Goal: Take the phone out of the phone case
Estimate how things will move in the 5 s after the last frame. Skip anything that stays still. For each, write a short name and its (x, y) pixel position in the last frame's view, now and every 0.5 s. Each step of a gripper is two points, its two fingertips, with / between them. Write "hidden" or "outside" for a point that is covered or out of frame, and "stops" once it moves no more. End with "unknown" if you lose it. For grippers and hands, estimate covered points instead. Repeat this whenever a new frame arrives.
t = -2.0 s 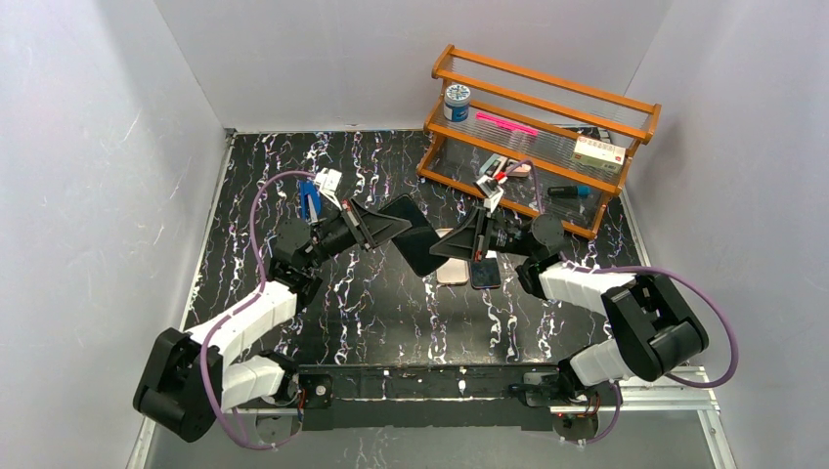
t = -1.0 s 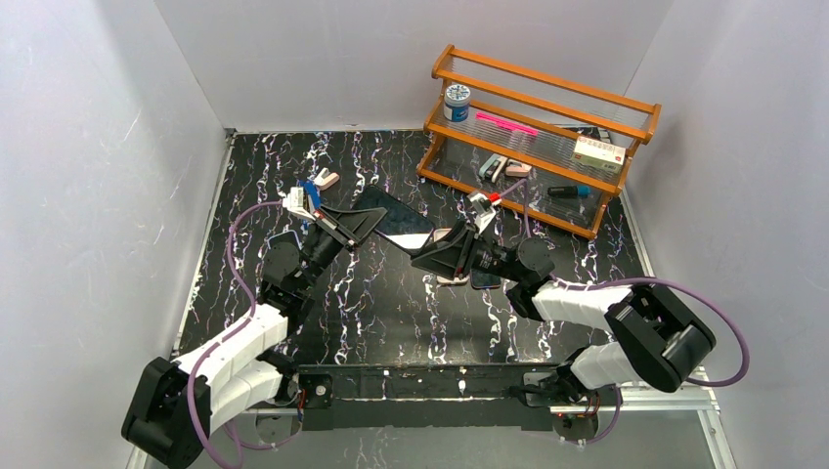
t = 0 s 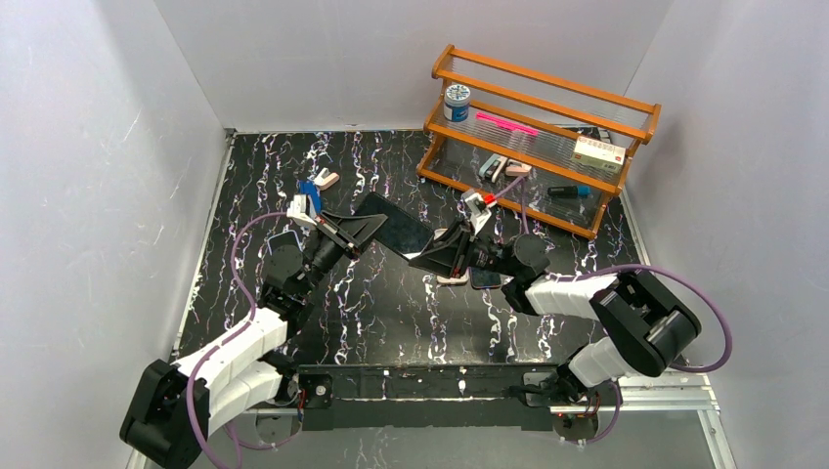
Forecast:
black phone: (394, 225) (391, 226) (392, 231) (396, 242) stops
black phone case: (394, 225) (391, 226) (392, 231) (396, 242) stops
robot's left gripper: (385, 217)/(384, 216) (385, 213)/(385, 211) (385, 213)/(386, 213) (397, 230)/(398, 230) (400, 235)/(400, 236) (400, 231)/(400, 232) (402, 230)/(403, 230) (399, 225)/(399, 225) (396, 220)/(397, 220) (398, 225)/(398, 225) (398, 227)/(398, 227)
robot's right gripper: (409, 261)/(409, 257) (405, 262)/(405, 262) (421, 272)/(422, 255) (418, 280)/(416, 263) (416, 283)/(415, 282) (412, 279)/(412, 277) (409, 271)/(409, 271) (418, 278)/(417, 263) (418, 286)/(417, 268) (417, 282)/(415, 268) (416, 283)/(414, 275)

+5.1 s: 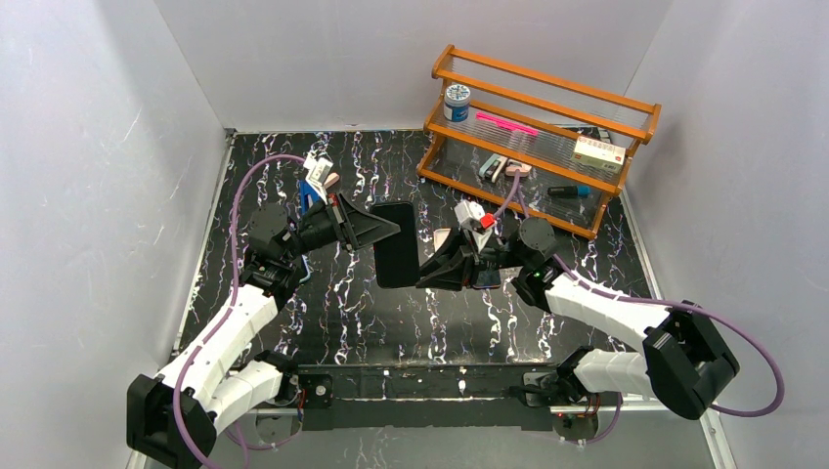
black phone: (395, 244) (392, 239) (391, 236) (390, 234) (387, 226) (388, 224) (393, 224) (404, 223) (416, 235) (404, 247) (406, 250)
black phone case: (395, 244) (392, 239) (391, 236) (390, 234) (387, 226) (388, 224) (393, 224) (404, 223) (416, 235) stops
robot's left gripper: (398, 227)/(398, 227) (398, 222)/(398, 222) (397, 218)/(397, 218) (396, 216)/(396, 215) (392, 209)/(392, 208) (393, 206)/(393, 206) (401, 211)/(402, 210) (392, 235)/(412, 226) (389, 238)/(422, 243) (403, 251)/(425, 261) (401, 249)/(419, 258)
robot's right gripper: (416, 283)/(413, 275) (412, 278)/(410, 270) (410, 274)/(408, 266) (407, 271)/(405, 262) (405, 262)/(405, 256) (402, 251)/(402, 248) (403, 249)/(403, 247) (413, 246)/(415, 245) (422, 254)/(424, 255) stops

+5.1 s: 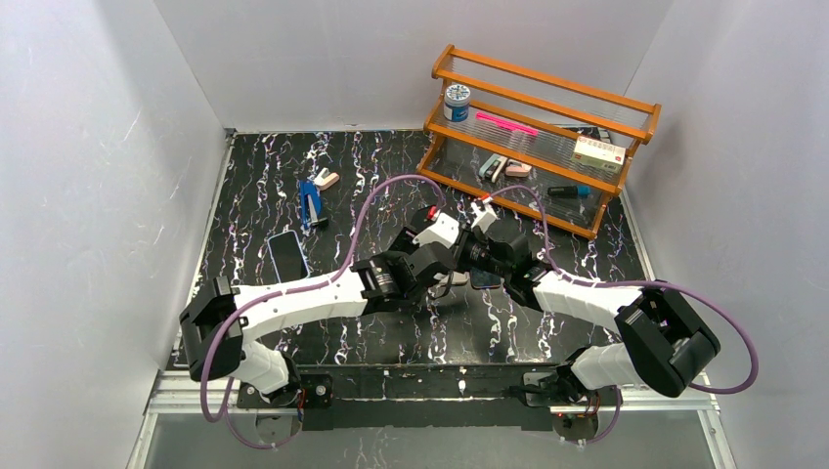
black phone: (407, 250) (416, 244) (405, 257) (381, 265) (366, 253) (365, 258) (363, 265) stops
black phone case: (418, 237) (422, 234) (423, 221) (427, 206) (422, 222) (418, 233) (411, 247) (402, 258) (394, 263) stops
robot's left gripper: (402, 248)/(419, 257) (414, 251)/(414, 251) (404, 263)/(404, 263) (375, 264)/(376, 264) (365, 272)/(366, 272) (362, 274)/(373, 280) (353, 267)/(383, 278) (305, 249)/(341, 239) (281, 259)/(313, 240) (273, 268)/(303, 247) (274, 267)/(303, 248)
robot's right gripper: (421, 254)/(424, 255) (423, 250)/(426, 251) (420, 250)/(423, 251) (431, 221)/(435, 222) (427, 247)/(430, 248) (426, 255)/(429, 256) (419, 262)/(422, 263) (407, 273)/(409, 274) (396, 275)/(409, 279) (402, 279)/(427, 281) (416, 273)/(442, 272)

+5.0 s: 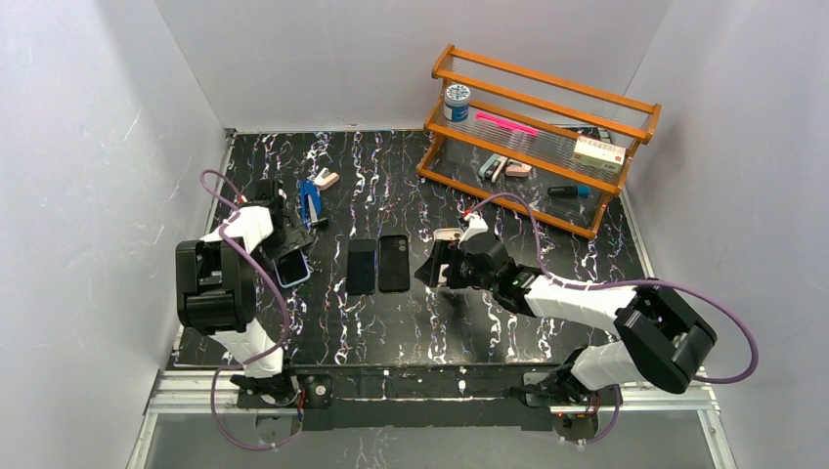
phone in light blue case: (288, 258) (291, 260) (313, 264) (356, 257) (385, 255) (392, 250) (407, 245) (413, 247) (409, 244) (401, 236) (395, 227)
robot's left gripper: (274, 269)/(303, 250) (282, 266)/(302, 253) (306, 275)/(324, 258) (353, 263)/(369, 246) (380, 261)/(395, 245) (374, 252)/(396, 240) (384, 232)/(404, 232) (405, 230)/(412, 230) (410, 229)/(410, 229) (395, 219)/(395, 219) (388, 211)/(388, 210)
robot's right gripper: (416, 273)/(443, 273) (417, 270)/(443, 269) (408, 278)/(430, 271) (385, 282)/(406, 273) (386, 273)/(395, 270) (395, 267)/(397, 266) (420, 259)/(421, 258) (422, 267)/(422, 266) (420, 262)/(417, 257) stops

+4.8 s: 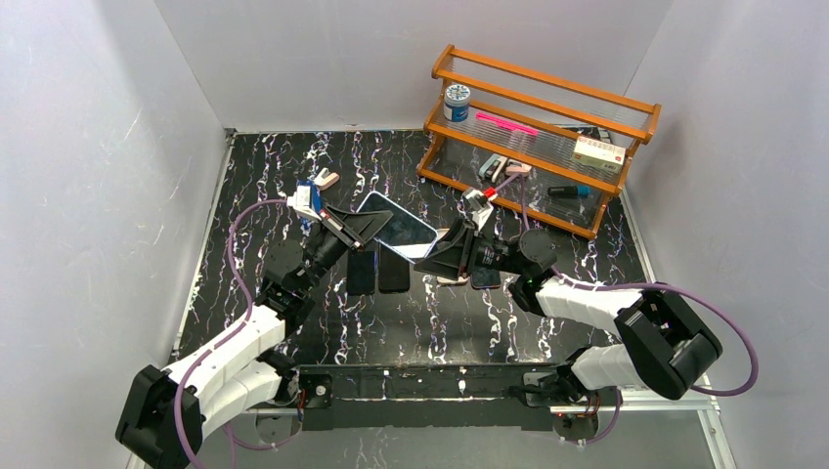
phone in light blue case: (396, 227) (394, 227) (389, 223) (397, 229) (398, 238) (399, 248) stops
robot's left gripper: (389, 212)/(389, 212) (387, 212)/(387, 211) (384, 209)/(384, 208) (392, 210)/(392, 209) (401, 225)/(401, 225) (404, 236)/(405, 236) (407, 238)/(407, 239) (407, 233)/(407, 234) stops
robot's right gripper: (415, 265)/(413, 259) (412, 264)/(411, 263) (406, 259)/(406, 258) (412, 271)/(414, 253) (426, 286)/(426, 262) (422, 284)/(419, 268) (421, 284)/(420, 280) (417, 277)/(416, 274) (424, 290)/(418, 271) (418, 291)/(413, 275) (415, 287)/(411, 275)

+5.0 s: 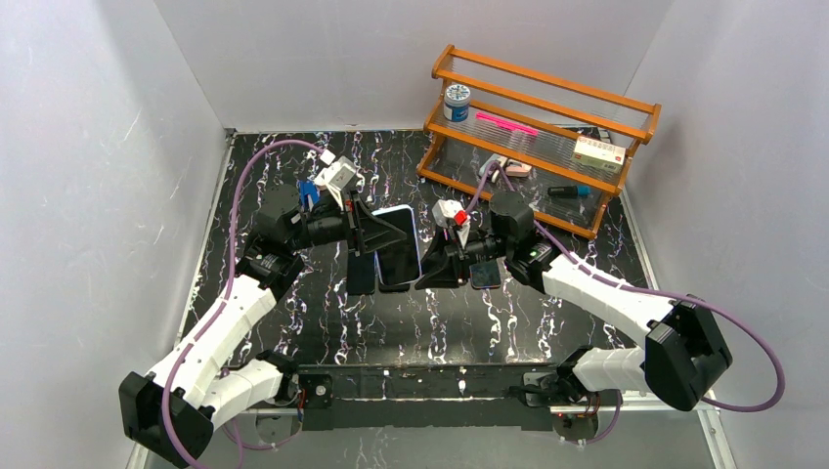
phone in light blue case: (396, 246) (397, 247) (399, 244) (397, 242) (395, 236) (394, 232) (395, 229) (397, 226) (400, 223) (410, 217) (425, 235)
robot's left gripper: (404, 231)/(405, 232) (405, 233)/(405, 234) (407, 231)/(408, 232) (408, 230)/(408, 230) (405, 223)/(405, 224) (402, 217)/(402, 218) (402, 218)/(403, 218) (405, 218)/(405, 219) (408, 211)/(410, 211) (382, 219)/(405, 214) (401, 234)/(433, 243)
robot's right gripper: (414, 287)/(411, 275) (414, 284)/(412, 277) (414, 282)/(412, 275) (415, 281)/(412, 273) (413, 272)/(411, 265) (413, 263)/(412, 256) (413, 260)/(412, 254) (413, 250)/(412, 244) (414, 244)/(413, 242) (419, 238)/(419, 237) (427, 253)/(429, 254)

